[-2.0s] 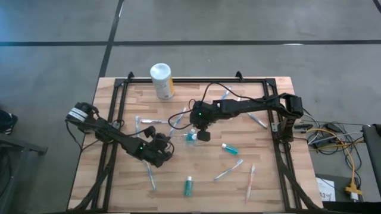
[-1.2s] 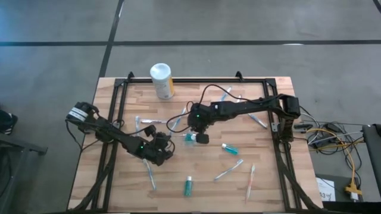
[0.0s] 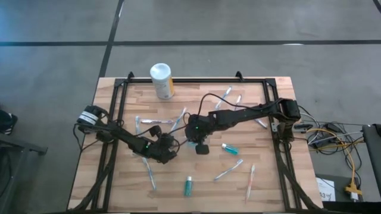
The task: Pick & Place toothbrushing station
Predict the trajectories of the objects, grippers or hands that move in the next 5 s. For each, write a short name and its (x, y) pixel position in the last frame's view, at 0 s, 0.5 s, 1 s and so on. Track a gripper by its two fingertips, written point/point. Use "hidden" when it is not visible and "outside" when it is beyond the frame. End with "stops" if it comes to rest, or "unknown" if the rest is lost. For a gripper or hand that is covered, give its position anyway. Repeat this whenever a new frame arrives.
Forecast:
small teal mouthwash bottle: (230, 149) (230, 149) (230, 149) (230, 149) (230, 149) (230, 149) (230, 149) hidden hidden hidden (223, 152)
robot's left gripper: (174, 136)/(174, 136) (174, 136)/(175, 136) (174, 137)/(174, 137) (171, 140)/(171, 140) (167, 156)/(167, 156) (175, 165)/(175, 166) (174, 166)/(175, 168) (173, 169)/(173, 172) (172, 170)/(173, 173) (173, 169)/(173, 172) (180, 167)/(180, 170)
robot's right gripper: (189, 141)/(189, 141) (188, 141)/(188, 141) (188, 138)/(188, 138) (202, 139)/(202, 139) (228, 155)/(228, 155) (230, 157)/(230, 157) (234, 152)/(234, 149) (231, 153)/(233, 142) (232, 151)/(233, 145) (231, 147)/(231, 144) (220, 153)/(220, 150)

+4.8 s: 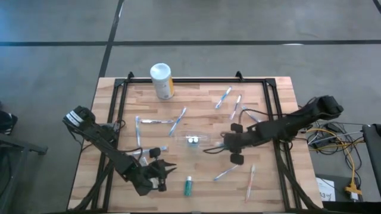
small teal mouthwash bottle: (225, 146) (219, 157) (210, 158) (208, 153) (208, 153) (208, 153) (208, 153) (205, 151) (202, 150) (199, 147) (195, 139)
robot's left gripper: (176, 165)/(177, 168) (183, 166)/(183, 169) (185, 158)/(185, 165) (194, 151)/(194, 164) (199, 144)/(198, 157) (203, 147)/(201, 159) (204, 148)/(202, 157) (205, 150)/(204, 155) (203, 151)/(202, 156) (194, 141)/(193, 145) (187, 126)/(187, 130)
robot's right gripper: (225, 149)/(225, 146) (218, 160)/(217, 156) (208, 158)/(207, 155) (206, 154)/(206, 151) (206, 154)/(206, 151) (206, 154)/(206, 151) (206, 154)/(206, 150) (206, 154)/(206, 151) (207, 156)/(207, 149) (208, 153)/(209, 144) (209, 153)/(210, 144)

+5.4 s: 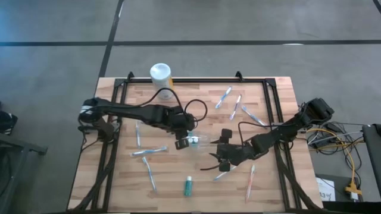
robot's left gripper: (186, 128)/(187, 132) (186, 128)/(187, 132) (187, 128)/(187, 132) (188, 128)/(189, 132) (189, 129)/(189, 133) (188, 128)/(189, 134) (183, 125)/(185, 132) (175, 138)/(176, 142) (175, 166)/(175, 167) stops
robot's right gripper: (210, 153)/(211, 144) (209, 153)/(210, 143) (209, 152)/(210, 143) (209, 152)/(210, 143) (209, 152)/(210, 143) (210, 152)/(211, 143) (209, 152)/(210, 143) (209, 155)/(210, 145) (207, 159)/(207, 150) (210, 170)/(208, 160) (220, 163)/(217, 154)

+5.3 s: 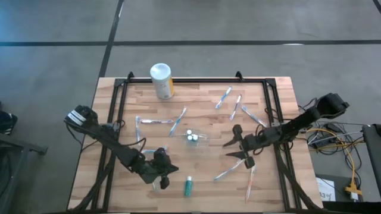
small teal mouthwash bottle: (188, 187) (188, 187) hidden hidden hidden hidden hidden (186, 176) (178, 171) (173, 163) (174, 161)
robot's left gripper: (178, 169)/(178, 169) (186, 175)/(186, 176) (194, 187)/(196, 193) (185, 179)/(191, 188) (181, 181)/(187, 189) (180, 182)/(182, 187) (184, 179)/(185, 183) (185, 171)/(186, 175) (181, 170)/(181, 174) (178, 160)/(177, 164) (177, 160)/(177, 163)
robot's right gripper: (226, 154)/(223, 147) (227, 153)/(225, 147) (227, 155)/(224, 149) (228, 159)/(226, 153) (228, 158)/(226, 153) (228, 158)/(226, 153) (229, 160)/(226, 155) (229, 160)/(226, 155) (229, 161)/(226, 155) (226, 156)/(225, 151) (216, 158)/(215, 152)

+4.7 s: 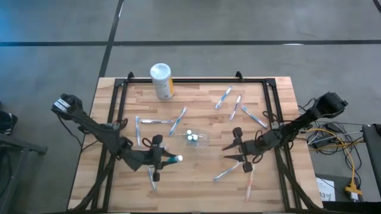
small teal mouthwash bottle: (173, 159) (174, 163) (174, 163) (174, 163) (174, 163) (174, 162) (175, 161) (178, 160) (179, 160) stops
robot's right gripper: (223, 156)/(222, 150) (215, 163)/(213, 157) (204, 159)/(204, 153) (200, 165)/(199, 156) (201, 165)/(200, 156) (202, 164)/(201, 155) (201, 166)/(200, 157) (195, 164)/(193, 153) (189, 163)/(187, 152) (188, 163)/(185, 153) (187, 162)/(186, 156)

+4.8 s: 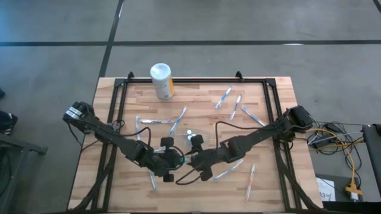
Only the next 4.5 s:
small teal mouthwash bottle: (182, 160) (182, 160) (185, 159) (197, 142) (198, 135) (197, 131) (195, 133) hidden (195, 134) (195, 134)
robot's left gripper: (183, 158)/(183, 161) (183, 157)/(183, 161) (181, 156)/(182, 163) (171, 156)/(172, 164) (168, 158)/(169, 165) (167, 159)/(167, 167) (167, 159)/(168, 166) (166, 158)/(167, 166) (166, 158)/(168, 165) (165, 154)/(167, 161)
robot's right gripper: (187, 163)/(185, 156) (187, 162)/(186, 158) (189, 161)/(188, 158) (204, 144)/(203, 141) (205, 131)/(205, 128) (202, 133)/(202, 130) (200, 133)/(199, 130) (197, 135)/(196, 130) (200, 130)/(200, 123) (212, 139)/(211, 130)

